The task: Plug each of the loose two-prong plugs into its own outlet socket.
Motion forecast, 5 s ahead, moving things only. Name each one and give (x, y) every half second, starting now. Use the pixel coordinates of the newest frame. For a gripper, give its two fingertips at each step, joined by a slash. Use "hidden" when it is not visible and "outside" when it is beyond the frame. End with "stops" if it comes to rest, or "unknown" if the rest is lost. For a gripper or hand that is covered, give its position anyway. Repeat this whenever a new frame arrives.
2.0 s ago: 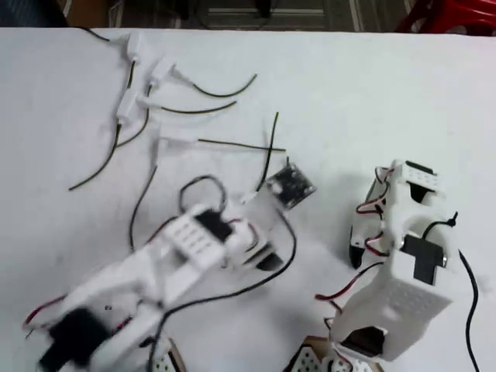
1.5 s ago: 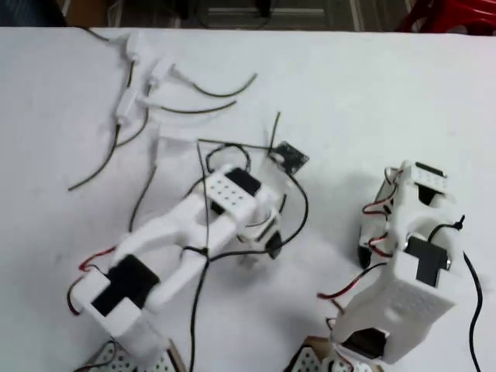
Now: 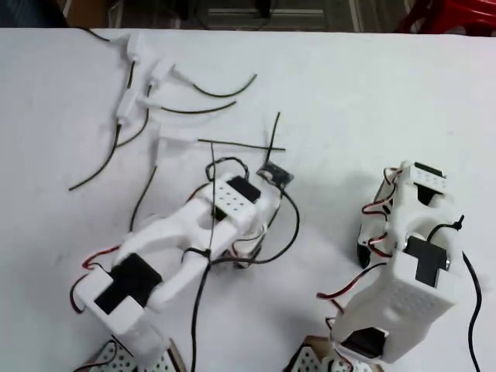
white outlet socket with black wire: (251, 197) (247, 193) (243, 190) (230, 182) stops
white two-prong plug with black wire: hidden hidden hidden hidden (231, 155) hidden hidden (76, 244) stops
left gripper: (245, 262)/(236, 252) (232, 260)/(223, 250) (219, 258)/(210, 249) (210, 230)/(199, 222) (184, 213)/(173, 206) (99, 253)/(86, 252) (97, 260)/(83, 261) (95, 267)/(79, 271) (98, 268)/(81, 273) (96, 267)/(80, 272) (92, 265)/(77, 269)

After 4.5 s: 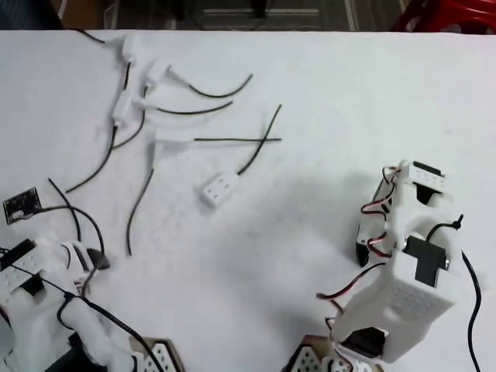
white two-prong plug with black wire: (76, 244) (79, 242) (81, 240) (79, 210) (75, 163) (70, 115) (62, 114) (62, 114) (95, 118) (127, 123) (154, 130)
left gripper: (96, 267)/(80, 272) (92, 265)/(77, 269) (88, 264)/(74, 267) (91, 232)/(76, 235) (98, 179)/(82, 183) (105, 126)/(88, 131) (93, 126)/(76, 130) (89, 127)/(72, 129) (116, 129)/(100, 129) (143, 130)/(127, 129) (166, 134)/(151, 132)
right gripper: (361, 266)/(369, 264) (361, 266)/(369, 264) (361, 266)/(369, 264) (361, 266)/(369, 264) (361, 266)/(369, 264) (361, 266)/(369, 264) (338, 225)/(347, 224) (309, 186)/(320, 187) (259, 157)/(269, 162) (210, 128)/(219, 137) (184, 108)/(193, 119)

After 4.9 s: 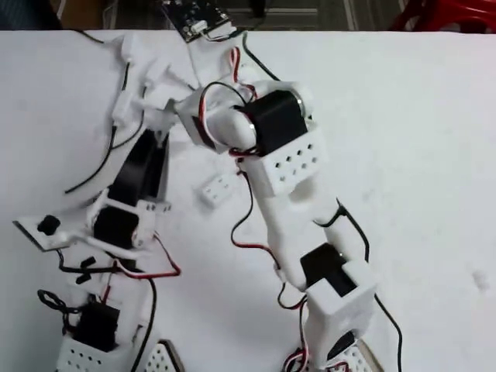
white two-prong plug with black wire: (153, 126) (154, 145) (155, 165) (155, 180) (154, 184) (153, 186) (188, 132) (211, 137) (215, 150) (213, 156) (212, 158)
left gripper: (165, 132)/(150, 129) (170, 145)/(155, 144) (174, 158)/(161, 158) (177, 169)/(165, 170) (173, 175)/(161, 173) (171, 175)/(159, 172) (185, 163)/(173, 158) (212, 164)/(201, 158) (216, 176)/(206, 170) (216, 181)/(205, 175) (218, 183)/(207, 177)
right gripper: (170, 105)/(178, 116) (243, 123)/(252, 131) (316, 141)/(326, 146) (374, 163)/(384, 166) (368, 200)/(377, 203) (359, 237)/(368, 237) (350, 257)/(360, 257) stops

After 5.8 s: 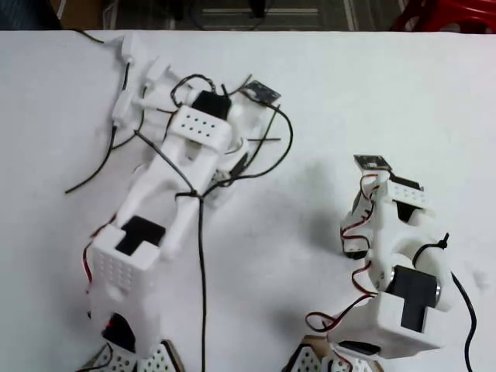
white two-prong plug with black wire: (216, 161) (219, 174) (213, 182) (208, 190) (211, 192) (210, 193) (210, 194) (218, 197) (219, 199) hidden hidden
left gripper: (222, 184)/(211, 177) (220, 195)/(209, 188) (215, 201)/(204, 195) (212, 205)/(201, 199) (215, 208)/(205, 202) (215, 209)/(204, 203) (215, 210)/(204, 204) (220, 213)/(209, 206) (221, 214)/(210, 208) (225, 216)/(214, 210) (225, 219)/(214, 213)

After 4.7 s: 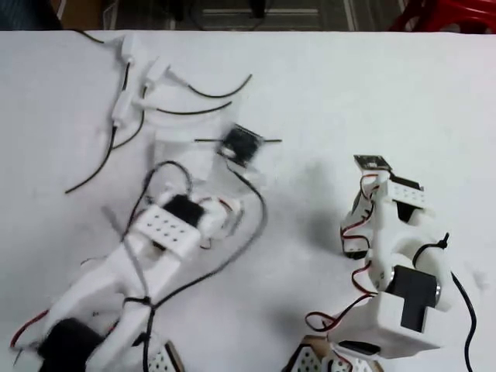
white two-prong plug with black wire: hidden (276, 225) (276, 225) (276, 225) (276, 225) (276, 225) (276, 225) (276, 222) (262, 226) (265, 215) (229, 184)
left gripper: (228, 217)/(217, 211) (223, 220)/(212, 214) (211, 204)/(199, 198) (209, 176)/(182, 171) (265, 178)/(231, 176) (288, 194)/(257, 194) (282, 202)/(258, 199) (279, 202)/(263, 197) (276, 210)/(265, 204) (282, 195)/(271, 188) (241, 159)/(229, 154)

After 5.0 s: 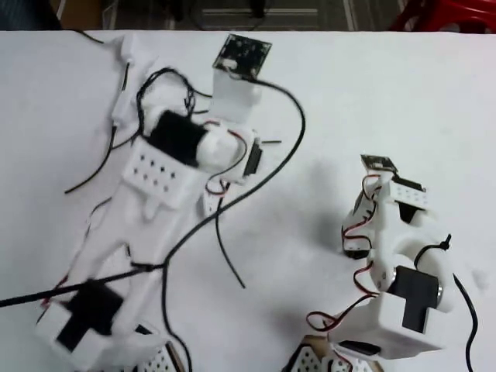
white two-prong plug with black wire: (229, 184) (231, 174) (232, 167) (232, 167) (232, 167) (232, 167) (232, 167) (232, 167) (235, 167) (245, 167) (252, 167)
left gripper: (241, 159)/(229, 154) (235, 148)/(221, 147) (223, 139)/(209, 140) (211, 140)/(198, 139) (217, 149)/(202, 146) (219, 151)/(203, 147) (220, 148)/(202, 145) (221, 150)/(205, 150) (228, 151)/(213, 151) (244, 150)/(231, 148) (257, 150)/(246, 146)

